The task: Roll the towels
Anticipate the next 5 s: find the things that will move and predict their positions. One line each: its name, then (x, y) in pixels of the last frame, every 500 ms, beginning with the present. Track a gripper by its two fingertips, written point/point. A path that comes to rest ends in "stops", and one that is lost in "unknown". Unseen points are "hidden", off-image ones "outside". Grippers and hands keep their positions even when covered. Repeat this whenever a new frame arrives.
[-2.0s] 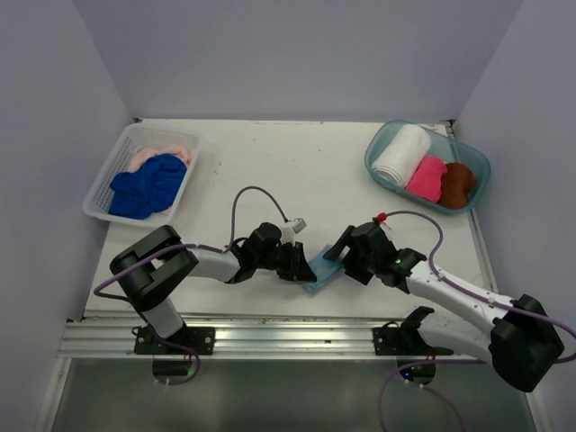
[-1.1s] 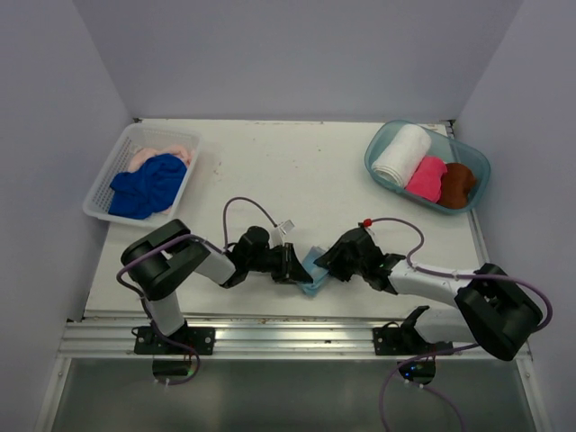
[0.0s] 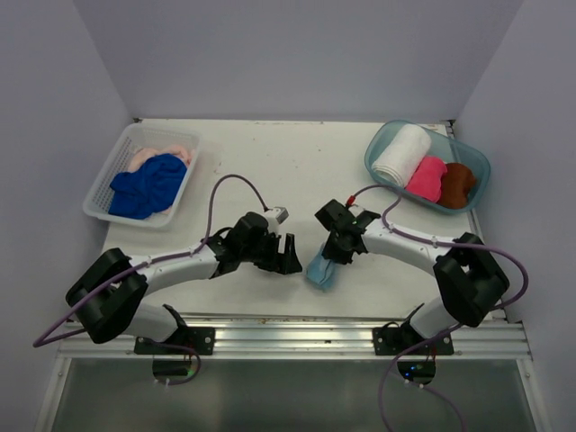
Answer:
light blue patterned towel: (324, 266) (325, 267) (328, 267) (327, 267) (322, 264) (318, 261) (312, 262) (311, 264) (316, 268) stops
robot's left gripper: (282, 263)/(301, 269) (304, 270)/(324, 286) (311, 272)/(330, 288) (316, 278)/(320, 281) (309, 276)/(312, 277) (303, 273)/(305, 273) (300, 276)/(303, 276) (296, 280)/(304, 276) (283, 253)/(297, 253) (276, 256)/(290, 256) (275, 261)/(289, 262)
robot's right gripper: (328, 257)/(333, 259) (326, 259)/(331, 261) (323, 259)/(327, 261) (318, 256)/(334, 264) (317, 249)/(339, 259) (323, 238)/(345, 250) (323, 251)/(344, 262) (319, 250)/(338, 262) (337, 249)/(345, 253) (340, 262)/(354, 270) (331, 263)/(348, 272)

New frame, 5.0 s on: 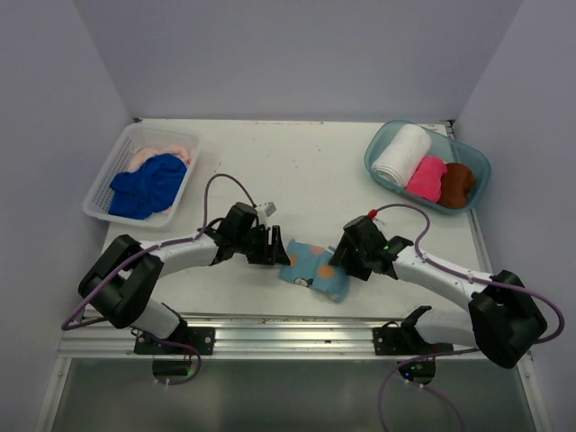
light blue patterned towel: (316, 270) (313, 267) (310, 266) (309, 265) (317, 268) (315, 267) (314, 261) (314, 257) (310, 257) (307, 257) (300, 257)
robot's left gripper: (275, 262)/(289, 262) (283, 264)/(294, 265) (284, 264)/(294, 265) (285, 265)/(294, 265) (285, 265)/(294, 266) (285, 265)/(294, 266) (286, 266)/(295, 266) (271, 274)/(282, 274) (250, 276)/(263, 274) (242, 276)/(255, 274) (239, 275)/(252, 273)
robot's right gripper: (330, 263)/(347, 271) (336, 261)/(337, 261) (327, 257)/(328, 257) (304, 252)/(322, 252) (335, 253)/(356, 259) (332, 265)/(339, 267) (325, 251)/(328, 251) (324, 250)/(326, 250) (312, 253)/(316, 252) (300, 255)/(311, 251) (285, 256)/(302, 251)

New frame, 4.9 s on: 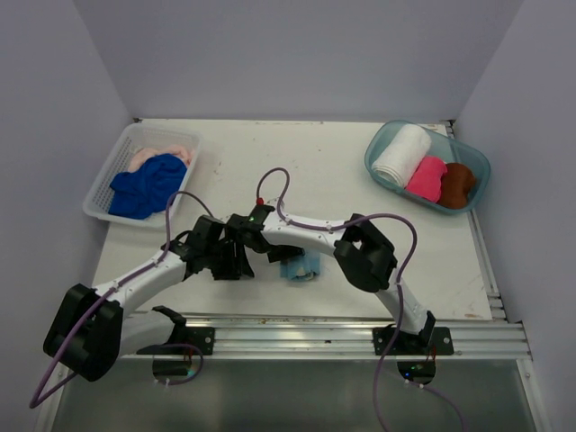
light blue patterned towel: (301, 257) (296, 256) (295, 256) (295, 256) (295, 256) (295, 256) (294, 257) (291, 260) (297, 264) (296, 267) (291, 269)
robot's left gripper: (239, 276)/(253, 274) (239, 275)/(252, 273) (239, 274)/(252, 272) (248, 253)/(260, 252) (287, 245)/(302, 249) (305, 254)/(330, 268) (298, 258)/(316, 270) (288, 260)/(302, 265) (296, 269)/(305, 273) (294, 271)/(296, 271) (287, 273)/(288, 273)
robot's right gripper: (288, 256)/(303, 251) (275, 250)/(295, 245) (284, 241)/(308, 238) (304, 251)/(329, 253) (335, 237)/(357, 247) (355, 243)/(376, 255) (356, 245)/(378, 256) (354, 245)/(375, 256) (325, 248)/(345, 256) (317, 249)/(336, 258) (302, 257)/(322, 265)

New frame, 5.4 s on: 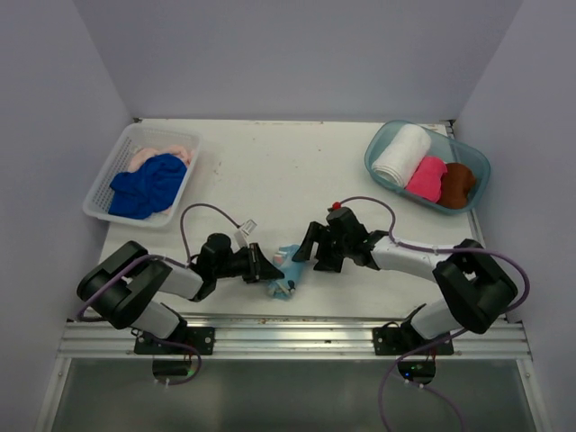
light blue patterned towel: (287, 271) (284, 273) (287, 274) (307, 272) (315, 268) (322, 264) (328, 261) (330, 261) (331, 261) (329, 258) (326, 256)
robot's left gripper: (282, 275)/(283, 274) (279, 276)/(280, 276) (271, 273)/(281, 271) (266, 264)/(281, 266) (283, 270)/(297, 276) (293, 270)/(308, 277) (314, 264)/(327, 272) (318, 264)/(331, 272) (308, 260)/(320, 266) (307, 262)/(318, 266) (305, 261)/(315, 262)
robot's right gripper: (293, 259)/(313, 267) (275, 262)/(295, 268) (285, 262)/(299, 264) (309, 261)/(321, 262) (317, 260)/(329, 261) (326, 252)/(337, 255) (325, 252)/(338, 255) (322, 249)/(342, 255) (328, 250)/(351, 260) (331, 238)/(353, 252) (337, 249)/(358, 262)

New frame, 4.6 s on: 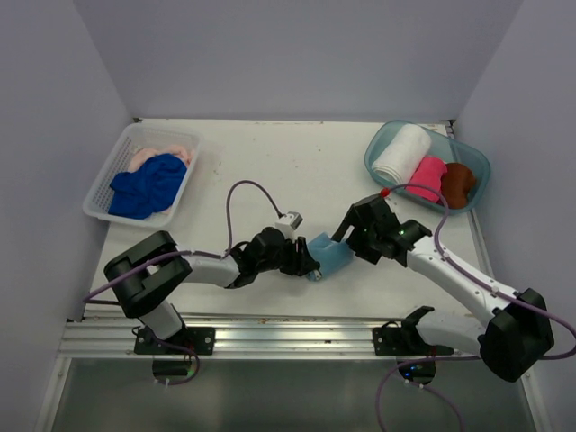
light blue patterned towel: (328, 257) (326, 256) (324, 253) (326, 251) (327, 250) (323, 254) (320, 255) (317, 255) (314, 255) stops
robot's left gripper: (307, 262)/(317, 264) (305, 261)/(315, 263) (301, 261)/(313, 263) (306, 248)/(323, 257) (308, 251)/(326, 263) (307, 251)/(325, 261) (289, 244)/(303, 247) (291, 252)/(301, 252) stops
robot's right gripper: (333, 238)/(356, 252) (334, 249)/(354, 263) (327, 246)/(344, 258) (325, 241)/(342, 248) (324, 242)/(341, 250) (319, 245)/(341, 255) (318, 237)/(343, 249) (318, 250)/(341, 262) (310, 246)/(331, 259) (305, 241)/(325, 254) (306, 246)/(322, 253)

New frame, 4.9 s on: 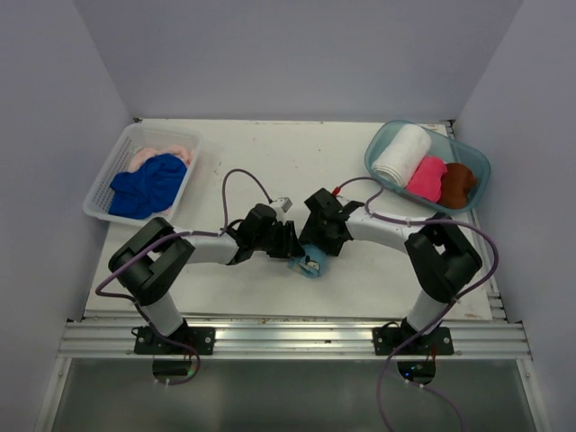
light blue patterned towel: (311, 255) (311, 254) (332, 247) (360, 204) (388, 148) (403, 151) (415, 164) (423, 171) stops
robot's left gripper: (296, 252)/(304, 253) (282, 254)/(292, 255) (257, 240)/(268, 241) (255, 236)/(266, 236) (252, 232)/(263, 232) (251, 233)/(262, 233) (253, 234)/(264, 234) stops
robot's right gripper: (304, 244)/(322, 253) (312, 249)/(321, 252) (330, 239)/(339, 240) (355, 195)/(364, 196) (386, 134)/(394, 138) (409, 142)/(416, 146) (421, 158)/(428, 162) (432, 164)/(440, 167) (419, 167)/(439, 171) (420, 163)/(449, 169) (427, 153)/(457, 160)

